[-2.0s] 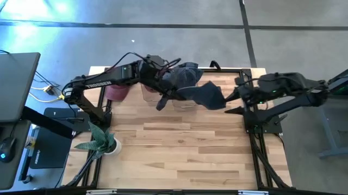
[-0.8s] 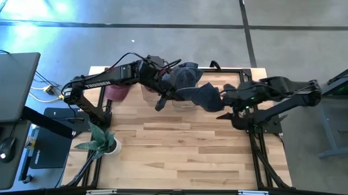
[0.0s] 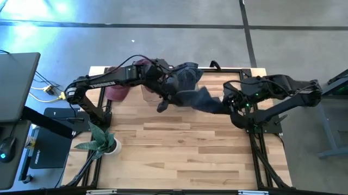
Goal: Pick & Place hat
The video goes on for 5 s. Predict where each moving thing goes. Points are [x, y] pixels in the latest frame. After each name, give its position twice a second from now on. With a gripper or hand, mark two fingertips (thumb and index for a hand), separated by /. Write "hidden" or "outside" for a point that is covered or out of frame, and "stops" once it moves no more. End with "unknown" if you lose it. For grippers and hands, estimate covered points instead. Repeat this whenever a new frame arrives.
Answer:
blue denim cap: [201, 101] [202, 97] [185, 85] [184, 86] [184, 85] [183, 84] [184, 84] stops
robot's left gripper: [184, 101]/[183, 104] [166, 89]/[166, 95] [158, 87]/[159, 91] [157, 90]/[158, 94] [160, 92]/[161, 96] [159, 94]/[160, 98] [162, 96]/[162, 100] [178, 80]/[178, 84] [179, 81]/[180, 88] [182, 96]/[181, 100] [178, 87]/[178, 87]
robot's right gripper: [213, 113]/[213, 112] [202, 99]/[202, 98] [194, 93]/[194, 92] [193, 83]/[193, 83] [189, 87]/[189, 86] [186, 85]/[184, 80] [193, 88]/[192, 81] [202, 86]/[202, 80] [198, 87]/[198, 82] [199, 95]/[199, 95] [198, 88]/[198, 88]

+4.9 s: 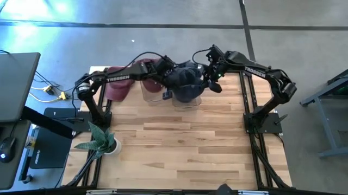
robot's left gripper: [179, 88]/[179, 89] [174, 79]/[174, 80] [169, 77]/[170, 78] [173, 86]/[173, 87] [169, 80]/[170, 82] [144, 81]/[145, 82] [112, 64]/[120, 68] [117, 65]/[123, 70] [119, 66]/[124, 71] [122, 68]/[124, 69] [119, 73]/[119, 73]
robot's right gripper: [199, 89]/[199, 89] [193, 76]/[193, 76] [195, 76]/[196, 73] [200, 86]/[201, 83] [201, 80]/[202, 77] [197, 76]/[198, 73] [197, 78]/[197, 75] [196, 81]/[197, 79] [195, 86]/[195, 83] [195, 86]/[195, 83] [197, 83]/[198, 80]

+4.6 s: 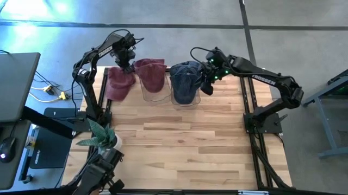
maroon cap: [119, 83] [125, 87] [132, 92] [145, 85] [163, 72] [165, 67] [167, 68] [170, 73] [174, 80] stops
robot's left gripper: [123, 69]/[124, 69] [119, 75]/[119, 75] [127, 81]/[127, 81] [137, 86]/[137, 86] [154, 68]/[154, 68] [156, 58]/[156, 58] [155, 58]/[155, 58] [155, 58]/[155, 58] [152, 45]/[149, 48] [170, 66]/[170, 66] [172, 74]/[172, 74]
robot's right gripper: [195, 85]/[195, 83] [197, 81]/[198, 78] [195, 77]/[196, 74] [189, 83]/[189, 78] [183, 97]/[183, 90] [177, 92]/[178, 85] [174, 91]/[174, 85] [174, 88]/[174, 87] [182, 91]/[181, 91] [182, 87]/[181, 86] [182, 86]/[182, 86]

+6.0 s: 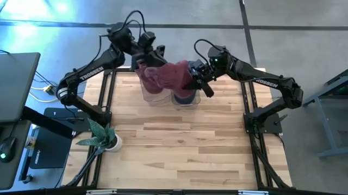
maroon cap: [174, 77] [179, 74] [185, 56] [187, 49] [184, 51] [182, 56] [184, 63] [181, 65] [171, 64] [171, 66] [173, 68]
robot's left gripper: [169, 66]/[169, 66] [155, 47]/[155, 47] [150, 66]/[150, 66] [164, 62]/[164, 63] [172, 66]/[166, 72] [176, 67]/[170, 73] [174, 78]/[174, 78] [169, 75]/[169, 75] [157, 79]/[157, 79] [158, 77]/[158, 77] [164, 81]/[164, 81]
robot's right gripper: [183, 88]/[183, 88] [184, 91]/[184, 90] [193, 65]/[193, 65] [195, 63]/[194, 63] [192, 64]/[192, 64] [191, 67]/[191, 67] [191, 73]/[189, 71] [211, 68]/[207, 65] [204, 72]/[201, 68] [200, 67]/[196, 58] [193, 66]/[193, 58]

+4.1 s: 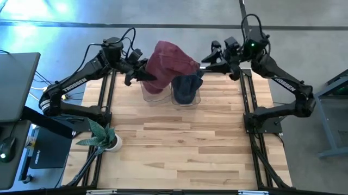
maroon cap: [169, 64] [171, 66] [173, 68] [176, 71] [179, 79] [177, 80] [177, 81] [177, 82] [177, 76] [177, 74] [178, 73]
human hand: outside outside [0, 158]/[3, 156] [0, 149]/[4, 145] stops
robot's left gripper: [157, 79]/[157, 79] [159, 75]/[159, 75] [165, 83]/[165, 83] [165, 85]/[165, 85] [166, 94]/[166, 94] [165, 93]/[165, 93] [165, 95]/[165, 95] [164, 96]/[164, 96] [163, 92]/[163, 92] [164, 89]/[164, 89] [165, 87]/[165, 87]
robot's right gripper: [206, 69]/[202, 63] [198, 67]/[195, 59] [194, 67]/[195, 59] [188, 79]/[185, 73] [191, 80]/[191, 80] [185, 73]/[184, 67] [183, 78]/[179, 74] [190, 84]/[186, 82] [196, 75]/[188, 71] [202, 76]/[196, 69] [197, 90]/[194, 85]

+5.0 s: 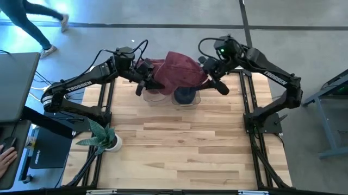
maroon cap: [178, 73] [179, 84] [180, 96] [182, 106] [187, 107] [188, 109] [192, 111] [190, 108] stops
robot's left gripper: [165, 87]/[165, 87] [166, 84]/[165, 87] [159, 62]/[159, 71] [172, 79]/[165, 85] [182, 92]/[174, 97] [178, 96]/[167, 101] [188, 96]/[180, 101] [181, 96]/[169, 100] [179, 84]/[170, 88] [185, 96]/[177, 99] [183, 98]/[173, 101]
robot's right gripper: [197, 90]/[194, 85] [194, 80]/[194, 80] [188, 89]/[188, 89] [191, 97]/[191, 97] [187, 97]/[187, 97] [192, 100]/[192, 100] [190, 100]/[190, 100] [193, 98]/[193, 98] [195, 101]/[195, 101] [192, 98]/[192, 98] [195, 101]/[195, 101]

